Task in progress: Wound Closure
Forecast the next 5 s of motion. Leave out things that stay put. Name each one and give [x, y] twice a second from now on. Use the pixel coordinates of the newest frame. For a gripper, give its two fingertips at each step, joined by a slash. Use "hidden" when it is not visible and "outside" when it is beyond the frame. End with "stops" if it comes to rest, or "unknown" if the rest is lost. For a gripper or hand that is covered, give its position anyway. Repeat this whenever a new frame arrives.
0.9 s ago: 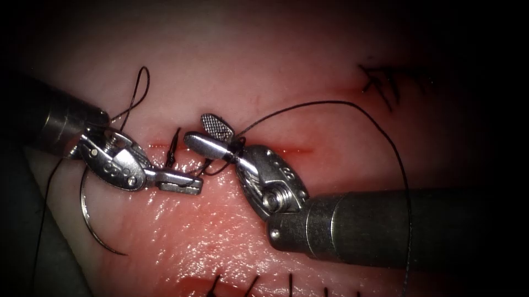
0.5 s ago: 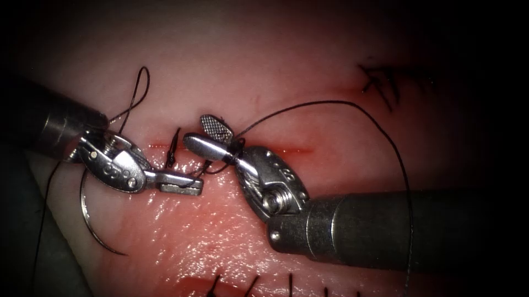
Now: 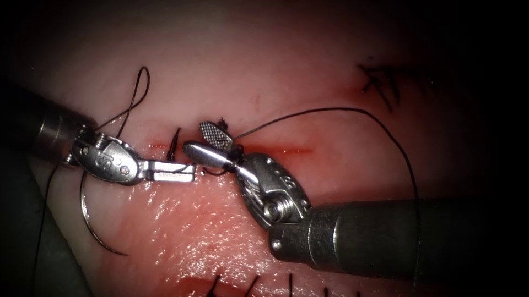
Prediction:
black suture thread: [235, 144] [229, 152] [221, 158] [213, 163] [210, 179] stops
left gripper: [194, 169]/[193, 178] [185, 158]/[185, 167] [181, 171]/[181, 181] [176, 185]/[176, 195] [184, 192]/[183, 202] [199, 194]/[197, 204] [209, 190]/[207, 200] stops
right gripper: [184, 147]/[202, 123] [183, 152]/[201, 128] [185, 152]/[204, 127] [188, 152]/[207, 127] [198, 149]/[220, 130] [209, 143]/[237, 127] [215, 134]/[245, 119] [212, 126]/[241, 112] [208, 122]/[233, 110] [210, 118]/[224, 112] [212, 116]/[218, 113]

